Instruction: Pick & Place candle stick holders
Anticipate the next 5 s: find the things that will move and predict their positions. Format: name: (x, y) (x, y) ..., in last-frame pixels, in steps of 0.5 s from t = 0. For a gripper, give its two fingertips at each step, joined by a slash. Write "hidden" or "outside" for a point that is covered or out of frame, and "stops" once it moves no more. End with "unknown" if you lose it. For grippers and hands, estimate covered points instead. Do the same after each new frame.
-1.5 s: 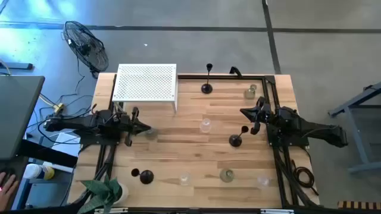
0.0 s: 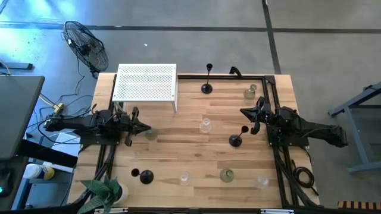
robot's left gripper: (151, 129)/(151, 130) (151, 129)/(151, 130) (151, 129)/(151, 129) (151, 117)/(151, 118) (154, 119)/(154, 120) (149, 123)/(151, 130) (147, 122)/(149, 132) (149, 125)/(151, 134) (149, 124)/(151, 133) (150, 125)/(151, 135) (150, 127)/(151, 133)

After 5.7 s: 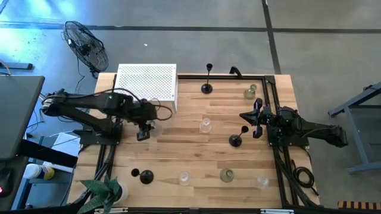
green glass candle holder: (154, 129) (150, 105) (141, 78) (133, 70) (129, 66) (130, 67) stops
robot's left gripper: (153, 119)/(154, 126) (144, 94)/(147, 102) (137, 70)/(142, 75) (130, 61)/(136, 64) (123, 59)/(130, 62) (125, 59)/(131, 62) (123, 61)/(131, 64) (124, 54)/(132, 58) (145, 46)/(146, 48) (175, 82)/(175, 82) (180, 100)/(180, 101)
robot's right gripper: (239, 115)/(239, 115) (240, 115)/(240, 115) (240, 115)/(240, 115) (240, 115)/(240, 115) (239, 115)/(239, 115) (239, 115)/(239, 115) (239, 115)/(239, 115) (239, 115)/(239, 115) (243, 108)/(243, 108) (248, 95)/(248, 95) (250, 90)/(250, 90)

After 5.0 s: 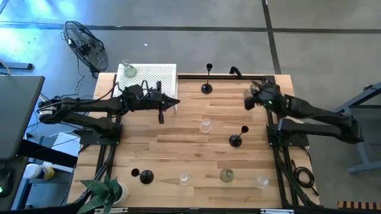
green glass candle holder: (251, 92) (251, 92) (251, 92) (251, 92) (250, 91) (247, 87) (228, 99) (206, 116) (191, 126) (186, 127) (183, 127)
robot's left gripper: (180, 100)/(180, 101) (180, 103)/(180, 103) (180, 104)/(180, 104) (180, 105)/(180, 105) (180, 105)/(180, 105) (180, 105)/(180, 105) (179, 106)/(179, 106) (177, 108)/(177, 108) (168, 107)/(168, 107) stops
robot's right gripper: (250, 90)/(250, 90) (251, 86)/(255, 85) (249, 87)/(258, 86) (247, 87)/(257, 86) (248, 87)/(254, 86) (245, 81)/(250, 80) (223, 93)/(227, 89) (198, 122)/(200, 116) (184, 125)/(184, 119) (179, 130)/(179, 124) (179, 129)/(179, 122)

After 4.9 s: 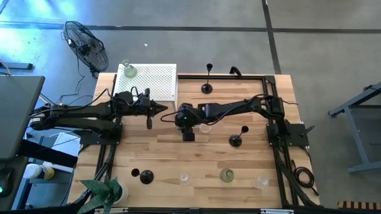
green glass candle holder: (183, 127) (182, 128) (182, 128) (182, 128) (182, 128) (182, 128) (182, 126) (176, 111) (165, 89) (149, 69) (147, 70)
robot's left gripper: (168, 107)/(168, 108) (167, 108)/(167, 108) (168, 113)/(168, 113) (172, 123)/(173, 127) (179, 119)/(181, 131) (184, 121)/(186, 130) (185, 120)/(186, 126) (178, 112)/(179, 119) (164, 78)/(168, 84) (147, 60)/(152, 63) (146, 60)/(151, 63)
robot's right gripper: (178, 129)/(178, 122) (178, 129)/(178, 120) (195, 113)/(196, 109) (219, 93)/(219, 93) stops

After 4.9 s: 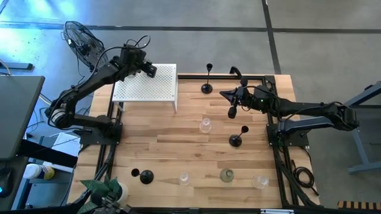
green glass candle holder: (227, 175) (227, 175) (227, 175) (227, 175) (227, 175) (227, 175) (227, 175) (227, 175) (224, 176) (222, 176) (204, 151)
robot's left gripper: (145, 60)/(151, 63) (144, 60)/(150, 63) (142, 59)/(150, 64) (147, 64)/(150, 68) (160, 101)/(160, 103) (163, 112)/(163, 113) stops
robot's right gripper: (219, 92)/(219, 92) (219, 92)/(219, 92) (219, 92)/(219, 92) (220, 92)/(220, 92) (219, 121)/(219, 121) (233, 163)/(233, 161) (231, 176)/(234, 167) (228, 180)/(231, 170) (225, 179)/(227, 170) (223, 179)/(224, 172) (204, 156)/(204, 148)

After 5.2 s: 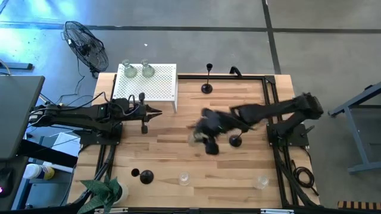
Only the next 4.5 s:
green glass candle holder: (195, 139) (183, 125) (181, 126) (180, 127) (180, 128) (180, 128) (180, 128) (180, 126) (182, 122) (173, 89)
robot's left gripper: (162, 111)/(162, 113) (162, 111)/(162, 113) (162, 112)/(162, 113) (162, 114)/(162, 115) (171, 119)/(171, 121) (177, 119)/(179, 130) (180, 119)/(181, 131) (182, 123)/(182, 129) (184, 116)/(184, 122) (175, 79)/(178, 86)
robot's right gripper: (195, 141)/(194, 134) (179, 130)/(179, 124) (178, 128)/(178, 122) (177, 128)/(176, 118) (193, 112)/(193, 111) (201, 111)/(201, 110) stops

